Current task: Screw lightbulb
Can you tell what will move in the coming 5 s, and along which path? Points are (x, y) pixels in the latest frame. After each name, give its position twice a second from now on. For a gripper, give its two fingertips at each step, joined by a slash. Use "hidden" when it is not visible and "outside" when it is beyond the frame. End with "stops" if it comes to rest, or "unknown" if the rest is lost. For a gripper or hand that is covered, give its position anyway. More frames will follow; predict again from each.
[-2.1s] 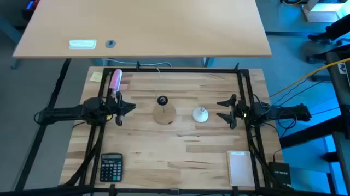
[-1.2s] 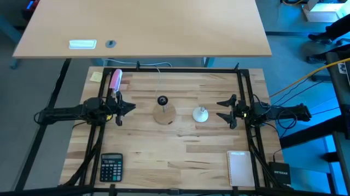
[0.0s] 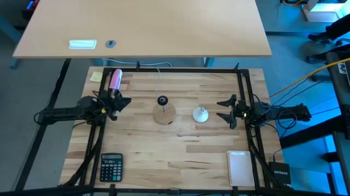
robot's left gripper: (131, 99)/(131, 100) (129, 97)/(128, 98) (154, 108)/(153, 109) (185, 108)/(184, 110) (200, 113)/(199, 120) (202, 122)/(202, 132) (197, 119)/(197, 129) (200, 113)/(201, 121) (202, 105)/(206, 114) stops
robot's right gripper: (216, 114)/(217, 104) (220, 107)/(220, 98) (220, 106)/(220, 99) (221, 107)/(219, 101) (220, 110)/(218, 104) (217, 113)/(216, 105) (212, 114)/(214, 106) stops

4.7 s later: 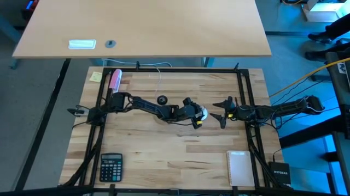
white light bulb: (200, 113) (200, 113) (200, 109) (200, 102) (201, 102) (200, 102) (197, 101) (198, 99) (201, 91) (198, 85) (185, 83)
robot's left gripper: (200, 108)/(204, 115) (202, 108)/(204, 113) (206, 109)/(207, 114) (204, 104)/(203, 106) (205, 104)/(203, 106) (205, 105)/(203, 107) (204, 108)/(202, 111) (204, 112)/(201, 113) (194, 116)/(193, 120) (165, 93)/(166, 100) (168, 87)/(169, 94)
robot's right gripper: (210, 114)/(213, 105) (210, 114)/(213, 105) (212, 116)/(213, 106) (211, 115)/(212, 113) (202, 115)/(202, 115) (199, 115)/(199, 116) (201, 115)/(200, 115) (202, 112)/(201, 112) (204, 104)/(203, 103) (196, 100)/(196, 97) (182, 96)/(182, 92)

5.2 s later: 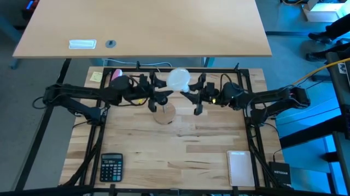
white light bulb: (179, 81) (182, 83) (177, 87) (170, 91) (167, 93) (166, 95) (160, 85) (160, 82) (158, 87) stops
robot's left gripper: (173, 85)/(173, 91) (173, 94)/(173, 99) (173, 97)/(172, 103) (173, 92)/(171, 106) (175, 92)/(173, 105) (175, 96)/(175, 103) (165, 85)/(167, 91) (162, 81)/(165, 86) (160, 85)/(163, 91) stops
robot's right gripper: (180, 90)/(181, 86) (181, 92)/(181, 87) (181, 93)/(181, 88) (173, 98)/(173, 93) (169, 100)/(170, 95) (169, 102)/(169, 96) (177, 96)/(179, 85) (170, 107)/(171, 99) (169, 113)/(169, 106) (166, 111)/(166, 104) (172, 112)/(171, 105)

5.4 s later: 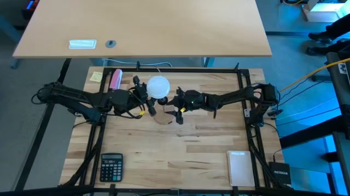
white light bulb: (158, 88) (158, 88) (158, 88) (160, 87) (160, 85) (164, 83) (165, 83) (166, 86) (169, 92) (171, 96) (166, 85)
lamp socket with round wooden base: (164, 111) (164, 111) (164, 111) (164, 109) (165, 102) (165, 102) (166, 103) (166, 105) (165, 115) (169, 119) (170, 107)
robot's left gripper: (160, 85)/(163, 91) (160, 86)/(163, 91) (160, 85)/(163, 91) (163, 86)/(166, 91) (162, 83)/(166, 87) (163, 81)/(168, 85) (165, 83)/(168, 87) (167, 86)/(170, 91) (171, 95)/(172, 100) (172, 97)/(173, 102) (166, 86)/(169, 90)
robot's right gripper: (165, 110)/(166, 103) (163, 109)/(164, 100) (160, 107)/(162, 99) (161, 102)/(162, 97) (162, 94)/(165, 89) (162, 95)/(164, 90) (162, 96)/(164, 91) (163, 98)/(164, 93) (164, 109)/(163, 103) (165, 114)/(163, 108) (164, 96)/(166, 91)

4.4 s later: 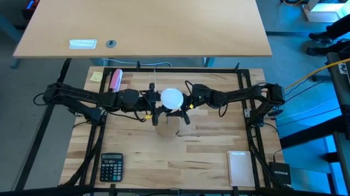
white light bulb: (172, 99) (166, 85) (166, 84) (165, 84) (161, 82) (161, 81) (163, 83) (166, 93) (168, 100) stops
lamp socket with round wooden base: (168, 122) (170, 108) (171, 104) (170, 102) (167, 104) (167, 104) (166, 106) (165, 114) (165, 118) (160, 114) (158, 112)
robot's left gripper: (172, 100)/(173, 105) (166, 86)/(169, 91) (169, 90)/(171, 94) (166, 85)/(169, 89) (164, 84)/(167, 88) (164, 83)/(167, 87) (166, 86)/(169, 90) (171, 98)/(172, 103) (172, 112)/(171, 117) (171, 106)/(171, 110) (170, 105)/(170, 110)
robot's right gripper: (165, 115)/(164, 110) (164, 98)/(165, 92) (164, 101)/(165, 95) (165, 98)/(166, 93) (162, 98)/(164, 93) (162, 96)/(165, 91) (162, 97)/(164, 92) (164, 109)/(164, 104) (169, 122)/(167, 117) (166, 109)/(166, 106) (167, 105)/(168, 101)

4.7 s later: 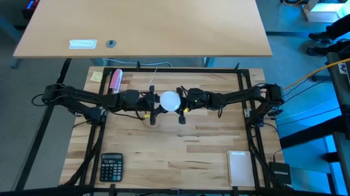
white light bulb: (170, 101) (170, 100) (170, 100) (169, 98) (167, 94) (166, 94) (161, 91) (160, 90) (159, 85) (161, 84) (164, 84)
lamp socket with round wooden base: (158, 112) (157, 112) (157, 111) (156, 111) (158, 111) (162, 111) (167, 106) (171, 103) stops
robot's left gripper: (170, 105)/(171, 110) (170, 104)/(170, 109) (170, 101)/(170, 106) (169, 99)/(170, 104) (169, 95)/(170, 100) (169, 96)/(170, 100) (165, 91)/(167, 95) (164, 90)/(166, 94) (163, 86)/(166, 89) (164, 84)/(167, 87) (167, 85)/(170, 88)
robot's right gripper: (165, 107)/(165, 106) (173, 106)/(173, 98) (173, 115)/(172, 106) (162, 117)/(163, 108) (158, 110)/(159, 101) (158, 108)/(159, 103) (163, 100)/(165, 95) (164, 100)/(166, 95) (165, 94)/(167, 90) stops

